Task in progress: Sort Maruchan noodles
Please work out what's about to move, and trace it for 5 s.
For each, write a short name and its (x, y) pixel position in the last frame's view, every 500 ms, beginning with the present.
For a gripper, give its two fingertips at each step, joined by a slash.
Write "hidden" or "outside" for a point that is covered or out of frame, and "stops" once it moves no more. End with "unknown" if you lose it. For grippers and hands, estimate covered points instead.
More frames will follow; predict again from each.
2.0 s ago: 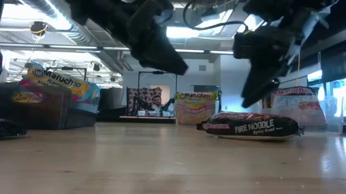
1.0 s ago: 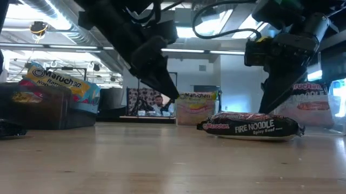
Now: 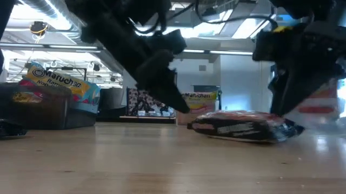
black Fire Noodle packet: (246, 127) (247, 127) (247, 127) (247, 127) (248, 127) (248, 127) (249, 127) (252, 125) (251, 120) (250, 115) (251, 117)
clear plastic bin: (310, 113) (310, 113) (305, 114) (300, 114) stops
black Fire Noodle packet: (309, 105) (310, 106) (306, 107) (303, 108) stops
robot's left gripper: (186, 112)/(189, 112) (180, 86)/(182, 85) (183, 82)/(186, 81) (184, 82)/(187, 80) (203, 81)/(206, 77) (215, 130)/(219, 131) (217, 135)/(221, 134) (218, 132)/(222, 132) (216, 137)/(221, 138) (217, 134)/(223, 135) (218, 132)/(224, 132)
robot's right gripper: (283, 117)/(273, 124) (276, 103)/(270, 116) (317, 113)/(308, 115) (304, 113)/(300, 103) (274, 97)/(273, 109) (265, 110)/(272, 126) (258, 111)/(266, 126) (258, 110)/(265, 126) (244, 106)/(251, 127) (233, 99)/(242, 123) (235, 111)/(242, 127)

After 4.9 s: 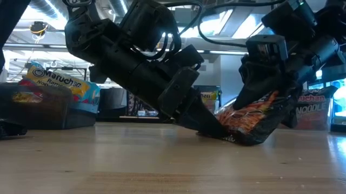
black Fire Noodle packet: (251, 117) (253, 114) (249, 71) (271, 56) (287, 88) (289, 101) (289, 104) (289, 105) stops
robot's left gripper: (218, 132)/(223, 133) (206, 117)/(210, 117) (178, 90)/(178, 89) (177, 94)/(177, 93) stops
robot's right gripper: (235, 111)/(243, 129) (241, 108)/(243, 119) (243, 68)/(244, 77) (266, 54)/(267, 54) (286, 89)/(283, 87) (291, 103)/(287, 101) (291, 103)/(284, 98) (286, 103)/(280, 99) (288, 103)/(283, 98) (290, 90)/(287, 89) (299, 98)/(296, 95)

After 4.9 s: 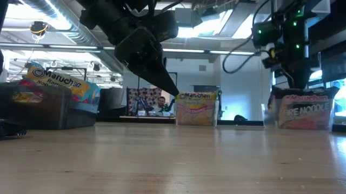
black Fire Noodle packet: (6, 129) (6, 129) (6, 129) (6, 129) (6, 130) (60, 127) (109, 124) (118, 124) (118, 124) (120, 124) (126, 124)
robot's left gripper: (177, 94)/(177, 94) (177, 94)/(177, 94) (172, 92)/(172, 92) (64, 74)/(57, 66) outside (29, 128)/(10, 131) (104, 98)/(95, 99) (53, 125)/(40, 128) (66, 137)/(55, 141) (91, 74)/(84, 70) (80, 122)/(70, 126)
robot's right gripper: (296, 95)/(293, 94) (287, 86)/(285, 85) (243, 64)/(241, 75) (215, 47)/(208, 61) (207, 76)/(200, 86) (206, 81)/(202, 90) (183, 92)/(188, 110) (146, 107)/(155, 130) (142, 113)/(154, 134) (142, 113)/(153, 134) (141, 110)/(151, 132)

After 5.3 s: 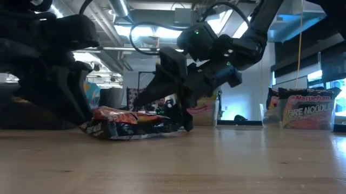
black Fire Noodle packet: (130, 123) (134, 123) (137, 121) (134, 119) (133, 111) (156, 71) (213, 52) (255, 65) (268, 81) (274, 97) (278, 109)
robot's left gripper: (88, 120)/(81, 123) (98, 130)/(92, 137) (111, 122)/(108, 129) (105, 124)/(100, 131) (87, 119)/(77, 124) (86, 93)/(77, 93) (98, 98)/(93, 98) (109, 99)/(106, 98) stops
robot's right gripper: (136, 114)/(147, 136) (132, 104)/(140, 130) (130, 108)/(138, 127) (129, 107)/(134, 118) (133, 108)/(135, 113) (162, 79)/(163, 82) (210, 40)/(209, 43) (251, 57)/(251, 55) (271, 75)/(270, 74) (272, 91)/(270, 89) (275, 104)/(272, 100)

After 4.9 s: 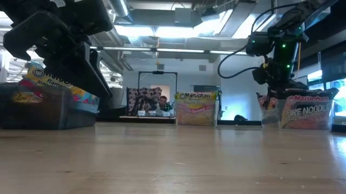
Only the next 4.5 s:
robot's left gripper: (110, 97)/(107, 97) (111, 97)/(107, 97) (140, 72)/(139, 69) (108, 20)/(108, 19) (102, 35)/(102, 35) (93, 36)/(93, 36) (92, 46)/(91, 46) stops
robot's right gripper: (276, 103)/(274, 100) (273, 94)/(267, 87) (248, 57)/(246, 61) (258, 24)/(256, 26) (271, 38)/(271, 38) (276, 46)/(275, 47) stops

